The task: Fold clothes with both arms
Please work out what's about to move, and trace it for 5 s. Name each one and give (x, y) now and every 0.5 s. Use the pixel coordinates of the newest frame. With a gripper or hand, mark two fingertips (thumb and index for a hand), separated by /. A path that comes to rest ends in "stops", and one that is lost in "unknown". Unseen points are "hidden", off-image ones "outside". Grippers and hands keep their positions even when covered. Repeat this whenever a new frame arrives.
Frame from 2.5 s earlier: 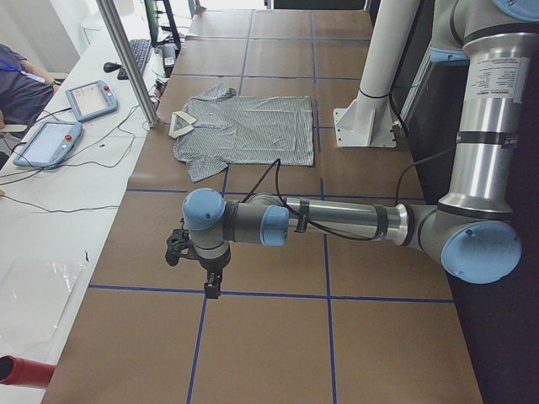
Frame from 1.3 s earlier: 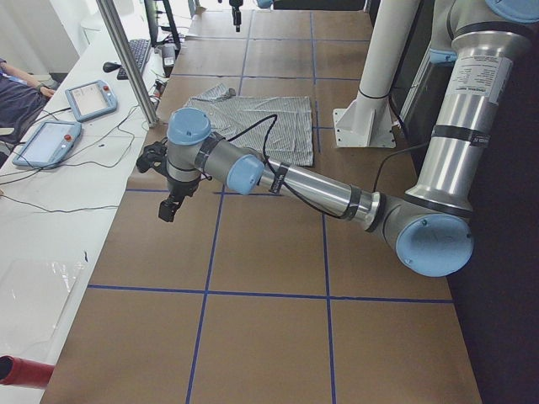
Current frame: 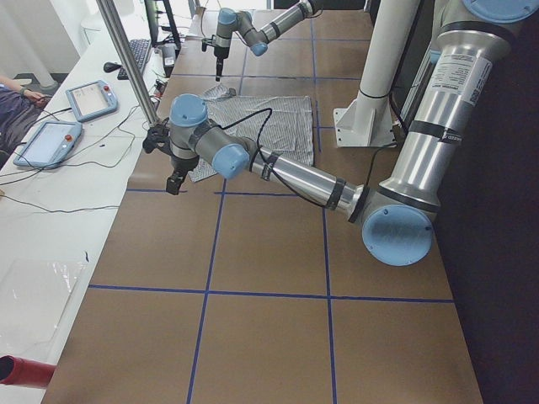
robot's left gripper: (176, 192)/(190, 170) (176, 190)/(189, 168) (176, 189)/(189, 167) (175, 189)/(188, 167) (175, 189)/(188, 167) (175, 190)/(188, 168) (175, 189)/(188, 167) (175, 188)/(188, 166) (175, 186)/(188, 164) (174, 176)/(187, 154) (174, 173)/(186, 151)
robot's right gripper: (219, 86)/(220, 77) (221, 89)/(221, 81) (221, 89)/(222, 83) (220, 86)/(220, 86) (217, 86)/(217, 86) (214, 99)/(214, 99) (211, 110)/(211, 110) (212, 116)/(212, 111) (214, 119)/(213, 108) (208, 101)/(208, 91) (216, 99)/(215, 91)

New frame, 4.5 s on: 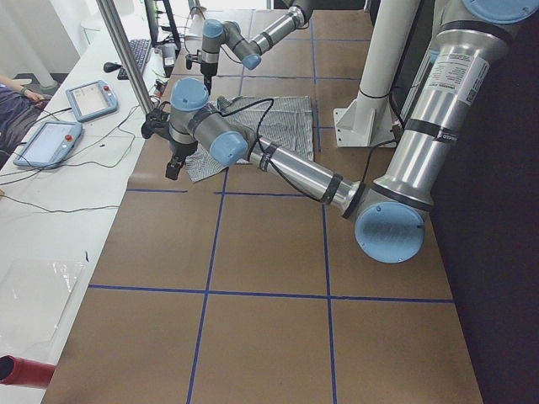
human hand: (39, 95)/(42, 100) (39, 95)/(42, 100) (39, 95)/(42, 100) (39, 95)/(42, 100) (39, 95)/(42, 100) (39, 95)/(42, 100) (38, 92)/(43, 97) (36, 72)/(47, 78) (25, 57)/(33, 62) (14, 41)/(20, 46) (6, 29)/(9, 34)
robot's left gripper: (174, 177)/(187, 155) (174, 173)/(186, 151) (174, 173)/(186, 151) (174, 173)/(186, 151) (174, 173)/(186, 151) (173, 173)/(185, 151) (172, 173)/(185, 151) (182, 168)/(190, 148) (185, 170)/(189, 151) (190, 177)/(193, 160) (192, 184)/(195, 168)
robot's right gripper: (207, 101)/(207, 92) (215, 99)/(214, 91) (218, 102)/(217, 93) (221, 105)/(220, 97) (225, 110)/(223, 101) (232, 116)/(230, 108) (237, 117)/(235, 108) (236, 92)/(236, 82) (239, 70)/(238, 60) stops

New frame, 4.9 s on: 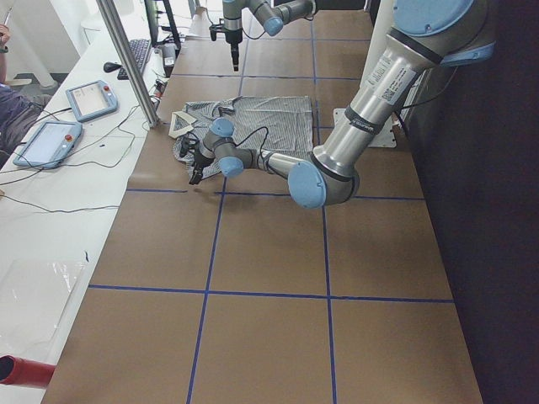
human hand: (6, 29)/(9, 34) (5, 29)/(8, 33) (4, 29)/(7, 33) (3, 32)/(6, 36) (2, 37)/(5, 41) (5, 39)/(8, 43) (7, 40)/(11, 46) (6, 35)/(10, 41) (4, 33)/(8, 40) (6, 54)/(12, 60) (11, 87)/(19, 93)
robot's left gripper: (192, 183)/(195, 167) (191, 184)/(195, 169) (191, 184)/(195, 170) (192, 184)/(196, 170) (193, 184)/(196, 172) (194, 178)/(195, 175) (196, 152)/(196, 152) (208, 135)/(208, 135) (207, 131)/(207, 131) (206, 132)/(206, 123) (218, 128)/(219, 113)
robot's right gripper: (237, 72)/(236, 62) (236, 73)/(235, 64) (235, 74)/(234, 64) (236, 74)/(234, 64) (236, 74)/(235, 64) (236, 74)/(234, 64) (236, 74)/(235, 65) (237, 74)/(236, 64) (237, 74)/(236, 65) (238, 74)/(237, 65) (248, 77)/(248, 68)

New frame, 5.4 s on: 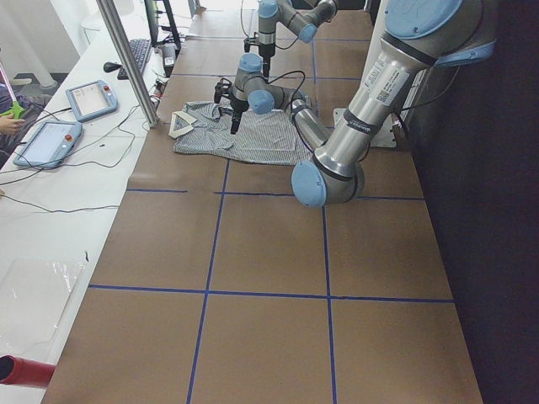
human hand: (14, 115)/(24, 121) (11, 114)/(19, 119) (8, 113)/(14, 117) (6, 112)/(10, 115) (3, 109)/(7, 112) outside outside outside outside outside outside
robot's left gripper: (234, 135)/(237, 119) (249, 143)/(254, 127) (254, 137)/(260, 121) (254, 137)/(260, 120) (254, 138)/(260, 121) (254, 137)/(261, 120) (255, 137)/(261, 120) (264, 136)/(264, 117) (268, 135)/(268, 117) stops
robot's right gripper: (268, 85)/(269, 76) (290, 98)/(292, 90) (302, 101)/(303, 92) (304, 103)/(306, 93) (304, 103)/(306, 94) (303, 101)/(304, 98) (303, 99)/(303, 99) (303, 98)/(303, 98) (303, 100)/(304, 94) (304, 100)/(306, 90) (306, 100)/(308, 90)

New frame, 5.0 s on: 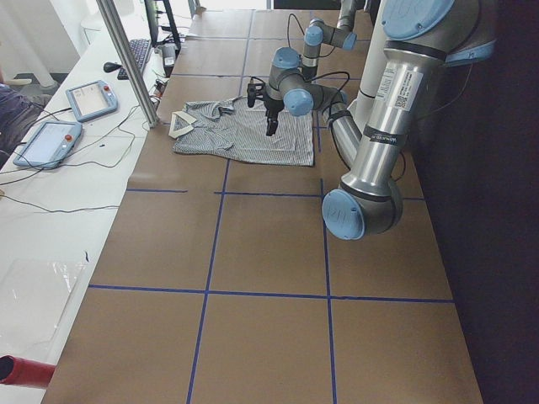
robot's left gripper: (269, 135)/(268, 117) (269, 135)/(268, 117) (269, 135)/(268, 117) (269, 135)/(268, 117) (269, 135)/(268, 117) (289, 137)/(284, 120) (312, 154)/(303, 140) (314, 166)/(305, 153) (317, 169)/(308, 156) stops

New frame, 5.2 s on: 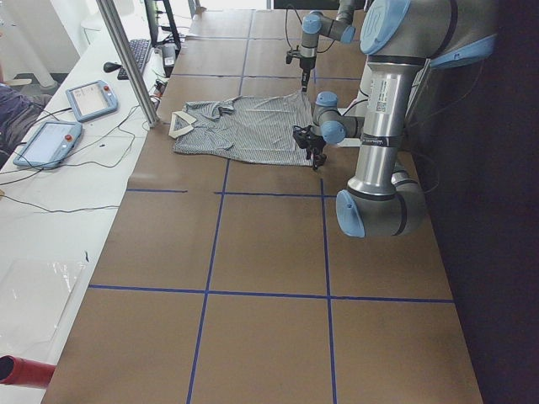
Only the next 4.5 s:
robot's left gripper: (315, 169)/(308, 160) (313, 167)/(310, 161) (311, 162)/(311, 161) (313, 152)/(312, 151) (330, 134)/(330, 133) (340, 128)/(340, 127) (310, 126)/(310, 126) (269, 134)/(268, 133) (235, 142)/(235, 142) (222, 152)/(222, 151)
robot's right gripper: (305, 92)/(305, 92) (304, 92)/(304, 92) (304, 92)/(304, 92) (307, 86)/(307, 85) (323, 76)/(323, 76) (325, 72)/(325, 72) (292, 69)/(292, 69) (260, 72)/(260, 71) (234, 80)/(234, 80) (219, 87)/(219, 87)

